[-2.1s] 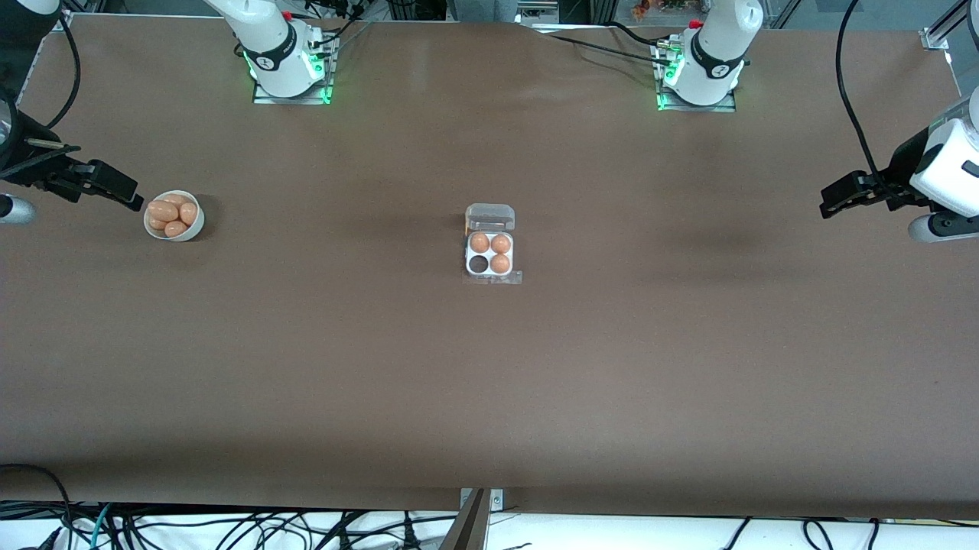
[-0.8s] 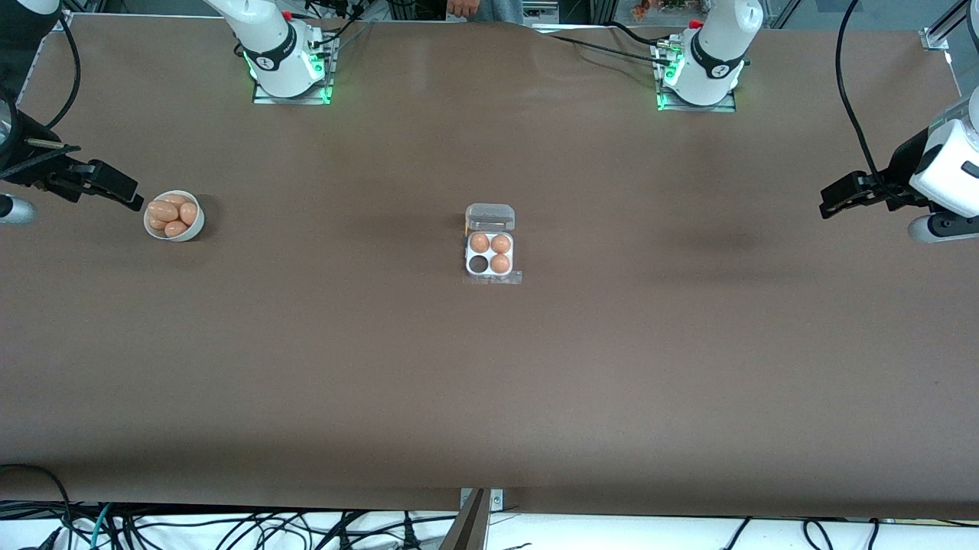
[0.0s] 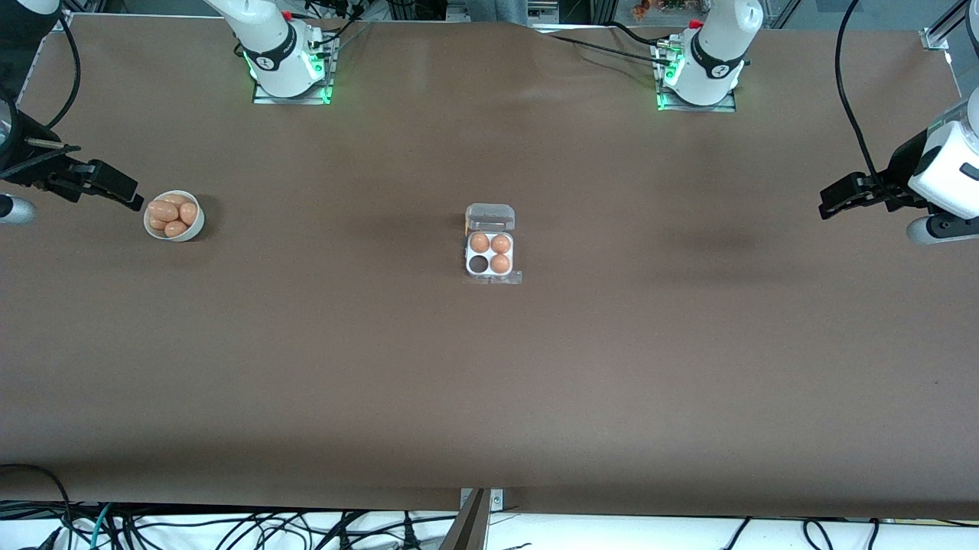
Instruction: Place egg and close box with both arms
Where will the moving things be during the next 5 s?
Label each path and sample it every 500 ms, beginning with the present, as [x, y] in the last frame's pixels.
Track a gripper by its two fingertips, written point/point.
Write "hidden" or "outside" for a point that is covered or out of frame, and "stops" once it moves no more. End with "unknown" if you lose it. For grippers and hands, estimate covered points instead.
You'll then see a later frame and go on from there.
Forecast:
robot's right gripper: [81, 197]/[138, 205] [81, 197]/[138, 205] [66, 212]/[121, 209] [75, 212]/[118, 207] [107, 212]/[142, 206] [127, 208]/[159, 203] [134, 210]/[165, 205] [144, 213]/[173, 209] [150, 213]/[172, 210] stops

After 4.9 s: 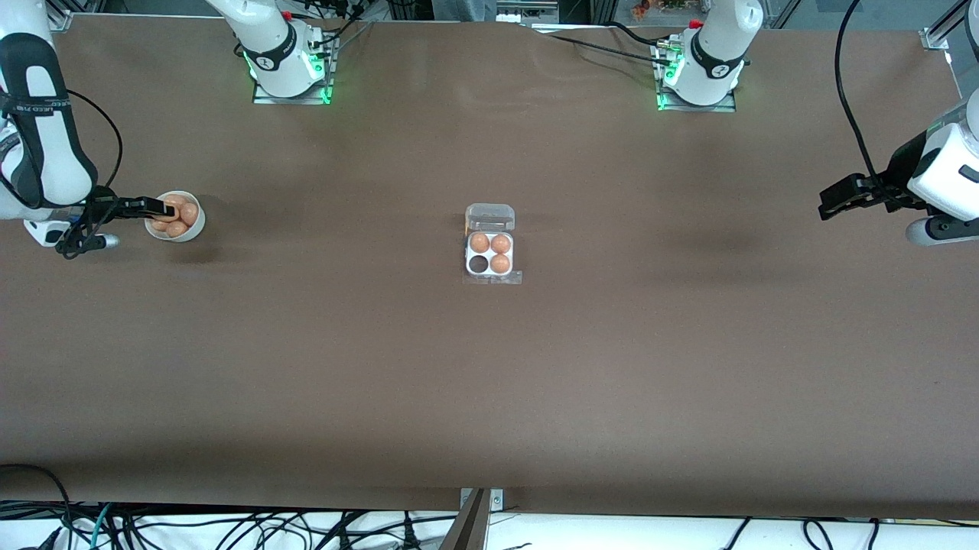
brown egg: [165, 212] [161, 214] [203, 233] [231, 246] hidden [477, 263] hidden hidden hidden [477, 263] [477, 263]
robot's left gripper: [824, 213]/[885, 206] [825, 213]/[886, 206] [825, 213]/[886, 206] [824, 213]/[886, 206] [823, 214]/[884, 206] [816, 214]/[872, 208] [815, 215]/[870, 209] [815, 215]/[870, 209] [814, 216]/[870, 209] [814, 216]/[870, 209] [795, 212]/[836, 209]
robot's right gripper: [155, 214]/[171, 211] [151, 218]/[167, 215] [171, 240]/[190, 239] [269, 247]/[292, 252] [373, 244]/[394, 253] [441, 246]/[461, 256] [460, 250]/[480, 258] [466, 251]/[485, 260] [463, 252]/[491, 264] [457, 256]/[495, 273] [428, 281]/[467, 299]

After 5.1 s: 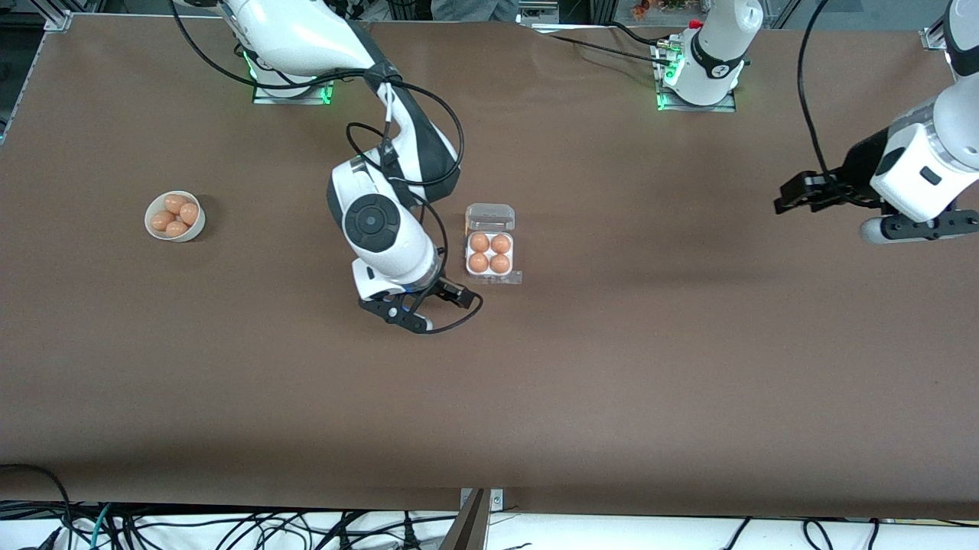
robot's left gripper: [777, 207]/[810, 205] [657, 183]/[671, 182] [581, 166]/[586, 165] [524, 163]/[528, 163] [502, 166]/[505, 165] [488, 179]/[491, 179] [487, 193]/[489, 193] [488, 214]/[490, 213] [500, 250]/[514, 247] [633, 281]/[686, 268] [759, 277]/[821, 263]
robot's right gripper: [419, 285]/[459, 302] [344, 286]/[387, 303] [206, 257]/[256, 264] [94, 193]/[152, 201] [47, 175]/[106, 186] [64, 182]/[123, 191] stops

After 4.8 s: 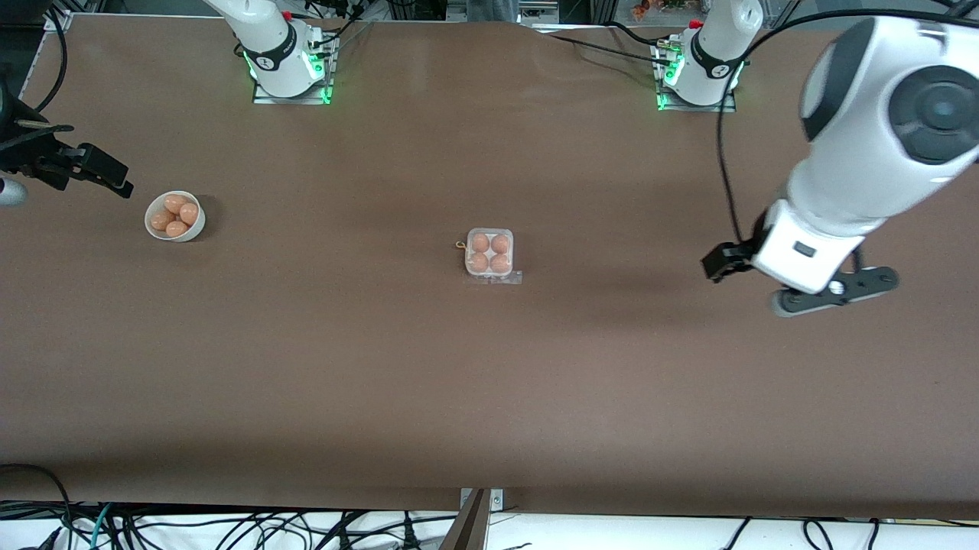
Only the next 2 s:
robot's left gripper: [716, 275]/[777, 261] [852, 250]/[922, 242] [865, 205]/[930, 200] [834, 203]/[895, 202] unknown

